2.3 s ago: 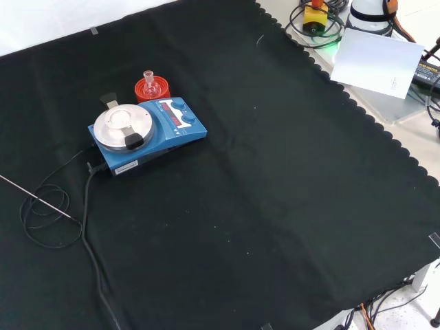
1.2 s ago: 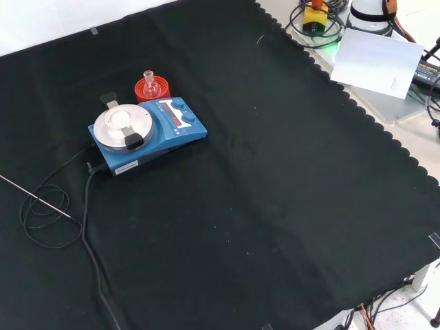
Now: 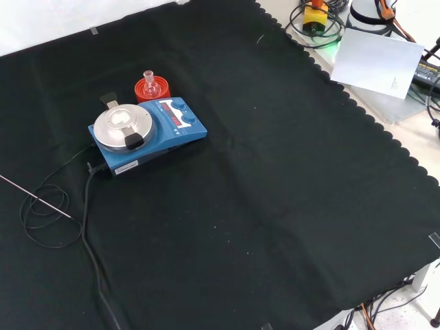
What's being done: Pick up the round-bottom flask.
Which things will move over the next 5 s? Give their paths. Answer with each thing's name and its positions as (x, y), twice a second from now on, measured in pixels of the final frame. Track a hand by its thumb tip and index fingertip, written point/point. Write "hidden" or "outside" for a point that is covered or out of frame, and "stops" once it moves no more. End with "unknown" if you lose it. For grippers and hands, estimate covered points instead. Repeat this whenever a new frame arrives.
white five-fingered robot hand: (179, 2)/(143, 0) (157, 15)/(124, 9) (147, 31)/(116, 24) (147, 43)/(116, 34) (151, 53)/(120, 42) (156, 62)/(124, 50) (158, 68)/(128, 57) (160, 73)/(130, 62) (159, 78)/(130, 66) (158, 80)/(133, 70) (157, 81)/(138, 72)

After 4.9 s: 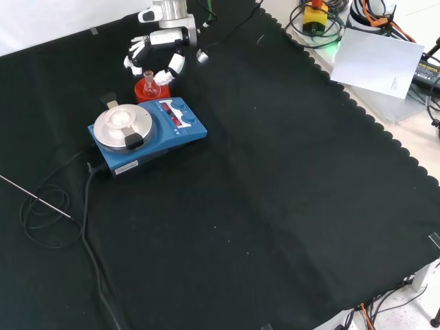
robot's hand: (145, 83) (144, 82) (147, 83) (148, 83) (149, 82) (144, 85) (143, 87) (142, 92) (142, 92) (143, 89) (144, 88)

